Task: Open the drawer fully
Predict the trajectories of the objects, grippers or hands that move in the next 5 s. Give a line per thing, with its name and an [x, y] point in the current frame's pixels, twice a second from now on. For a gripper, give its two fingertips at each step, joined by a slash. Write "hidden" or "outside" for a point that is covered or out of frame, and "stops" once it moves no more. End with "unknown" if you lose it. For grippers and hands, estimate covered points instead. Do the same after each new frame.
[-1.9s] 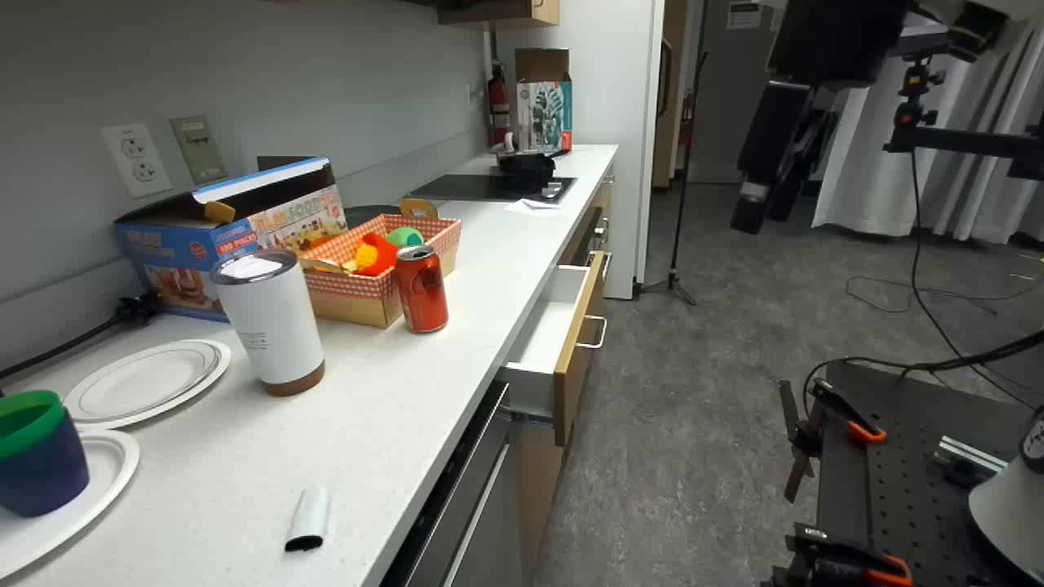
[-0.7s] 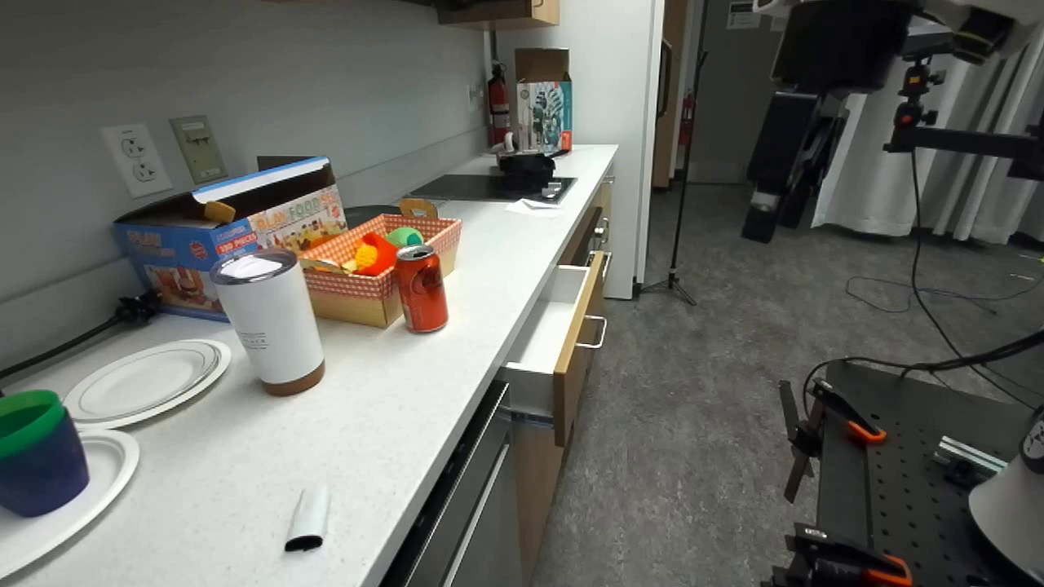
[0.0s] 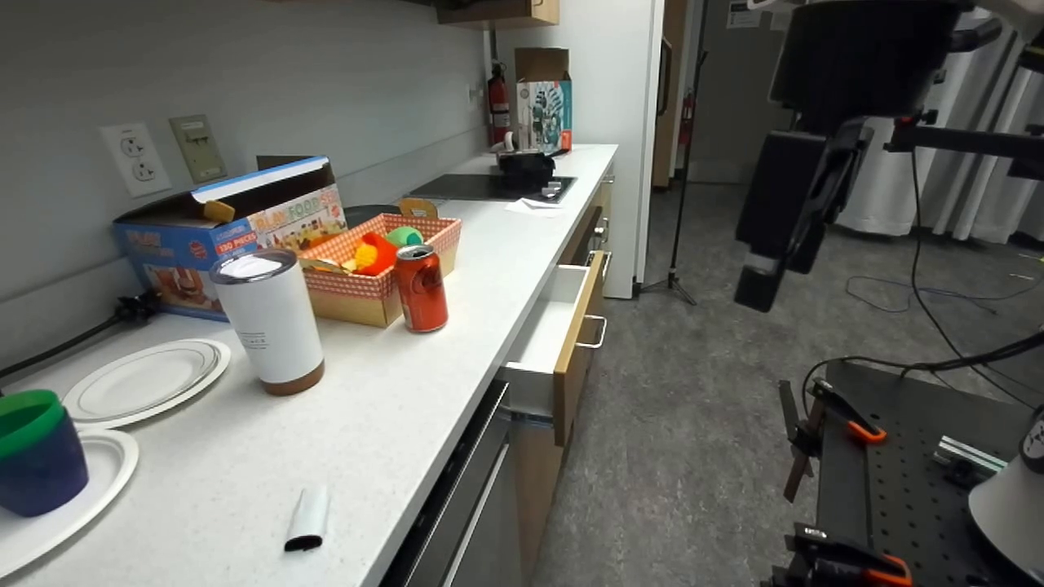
gripper: [791, 266]/[752, 300] [754, 221]/[705, 243] [674, 157]/[619, 165] [659, 178]/[607, 188] [658, 180]/[607, 192] [640, 201]/[590, 213] [632, 215]/[586, 224] [633, 245]/[590, 252] [626, 271]/[584, 278] [620, 282]/[578, 285] [621, 292]/[580, 292]

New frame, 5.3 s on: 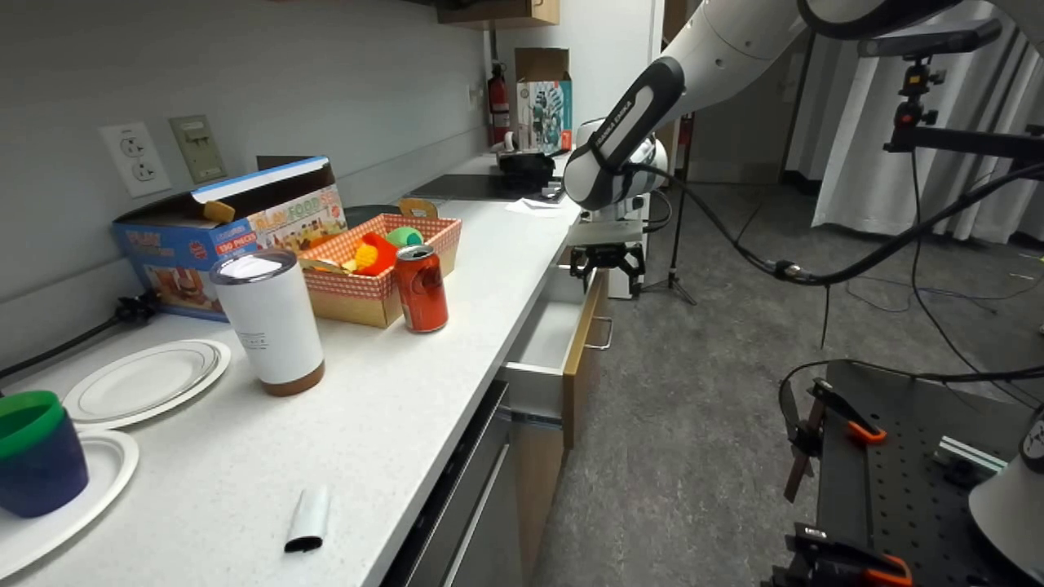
white drawer with wooden front: [556, 344] [582, 349] [618, 355] [632, 359] [656, 363] [665, 364] stops
gripper: [630, 291]/[589, 292] [676, 285]/[633, 287] [745, 282]/[698, 287] [767, 286]/[718, 292] [794, 281]/[744, 294] [816, 274]/[767, 292] [806, 267]/[758, 285] [773, 273]/[727, 284] [773, 276]/[728, 288] [775, 275]/[730, 288] [762, 268]/[720, 279]

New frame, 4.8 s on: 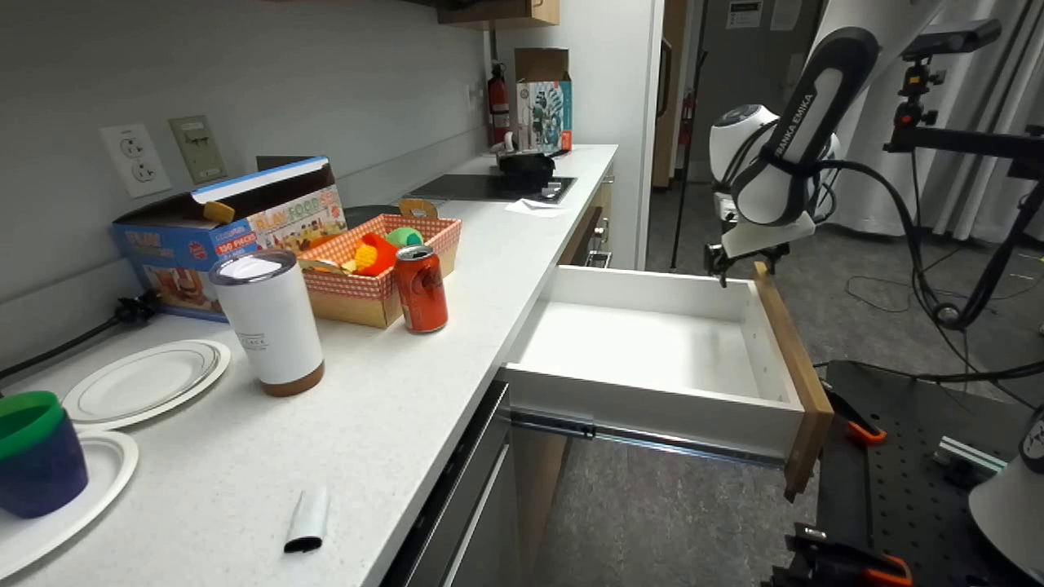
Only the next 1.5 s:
gripper: [768, 271]/[724, 283] [749, 261]/[709, 272] [734, 257]/[697, 269] [721, 258]/[686, 270]

